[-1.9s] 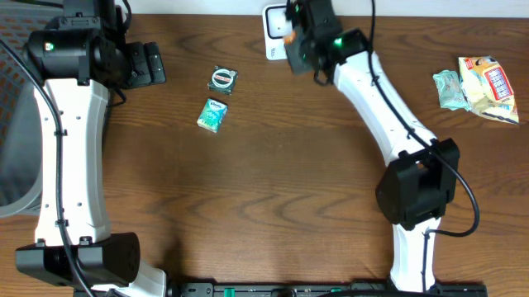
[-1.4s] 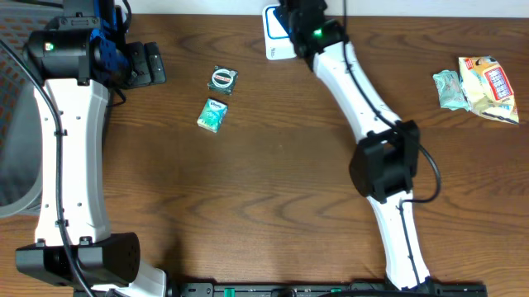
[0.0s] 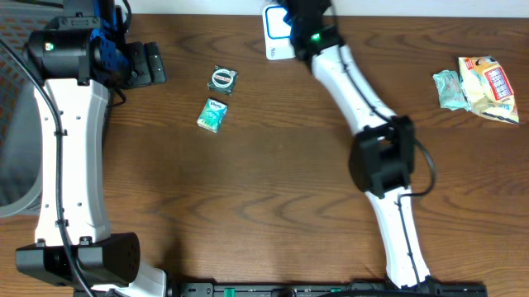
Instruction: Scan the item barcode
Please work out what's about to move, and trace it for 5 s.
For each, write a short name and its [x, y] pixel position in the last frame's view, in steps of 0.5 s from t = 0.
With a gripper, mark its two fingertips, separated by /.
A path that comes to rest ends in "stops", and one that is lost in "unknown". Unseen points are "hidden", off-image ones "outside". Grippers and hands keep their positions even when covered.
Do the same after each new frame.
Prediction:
right gripper: [294, 23]/[305, 16] [377, 49]/[390, 45] [460, 74]/[474, 74] [441, 73]/[469, 75] [353, 47]/[356, 26] [310, 61]/[307, 42] [267, 76]/[258, 58] [234, 91]/[222, 74] [218, 101]/[210, 85] [207, 118]/[228, 114] [216, 123]/[231, 117]

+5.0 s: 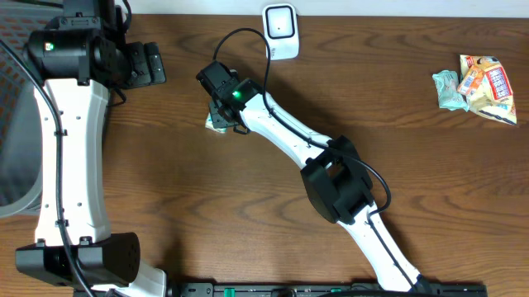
teal tissue pack: [218, 116] [247, 114] [257, 112] hidden hidden [257, 112] hidden [269, 111] [284, 108] [300, 120] [317, 126]
right gripper: [216, 123]/[231, 117] [238, 116]/[256, 113] [243, 110]/[262, 103] [243, 125]/[264, 112] [243, 126]/[264, 112] [244, 126]/[265, 112] [248, 125]/[268, 112] [260, 117]/[276, 108] [279, 102]/[286, 99] [295, 115]/[303, 113] [332, 119]/[348, 125]

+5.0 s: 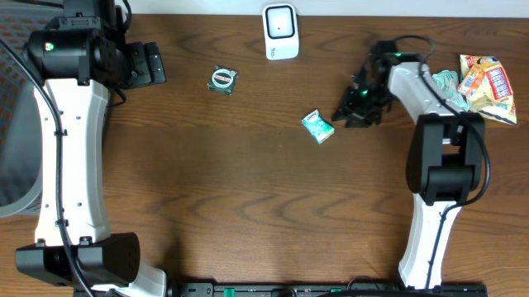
right gripper: [332, 119]/[348, 125] [331, 109]/[362, 119] [328, 108]/[363, 117] [326, 108]/[361, 116] [314, 117]/[338, 120] [302, 127]/[327, 129] [303, 122]/[331, 126] [306, 115]/[340, 119] [308, 114]/[340, 116] [308, 118]/[333, 120] [305, 121]/[324, 123]

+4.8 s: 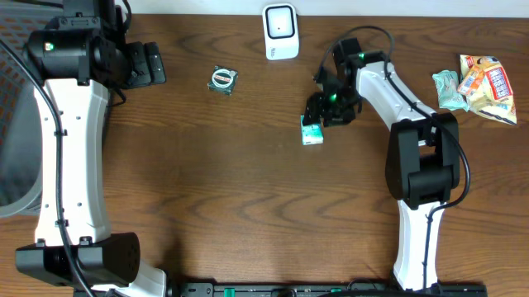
teal tissue pack: [312, 130] [314, 120] [317, 111] [320, 102] [324, 88] [325, 88] [325, 88] [321, 90] [316, 91] [311, 91] [312, 88]
right gripper: [303, 124]/[325, 125] [308, 116]/[323, 118] [313, 108]/[322, 111] [318, 99]/[321, 103] [322, 85]/[325, 89] [323, 85]/[326, 89] [323, 85]/[326, 89] [319, 86]/[322, 90] [314, 87]/[317, 91] [309, 88]/[312, 92] [309, 85]/[313, 89]

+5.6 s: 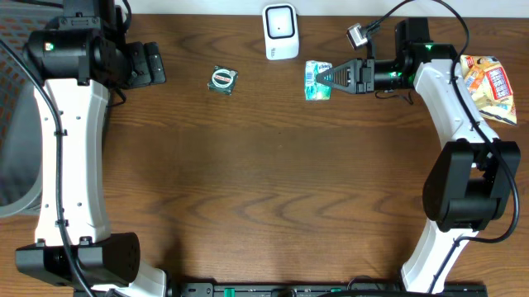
teal tissue pack: [318, 81] [302, 86] [288, 45] hidden hidden hidden hidden hidden hidden [483, 90] [483, 90]
right gripper: [315, 78]/[318, 82] [298, 83]/[302, 87] [287, 40]/[292, 46] [277, 27]/[286, 25] [273, 30]/[284, 27] [273, 32]/[284, 31] [277, 25]/[288, 22] [391, 30]/[402, 29] [438, 59]/[458, 62] [454, 73]/[480, 79] [406, 63]/[429, 68]

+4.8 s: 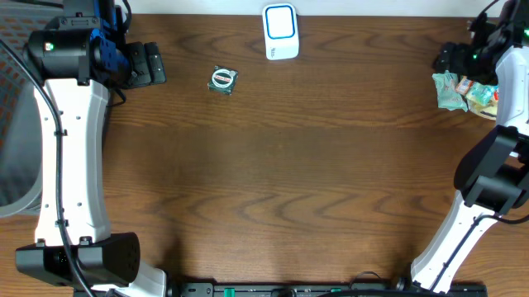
dark green packet with white ring: [222, 79] [222, 79] [222, 79] [222, 79] hidden hidden hidden hidden [237, 80] hidden hidden
right gripper: [436, 68]/[463, 76] [360, 57]/[378, 56] [283, 46]/[294, 36] [221, 60]/[245, 53] [206, 82]/[237, 75] [215, 94]/[241, 81] [223, 93]/[245, 77] [224, 83]/[249, 69] [211, 72]/[246, 64] [220, 91]/[247, 79] [230, 98]/[250, 83]

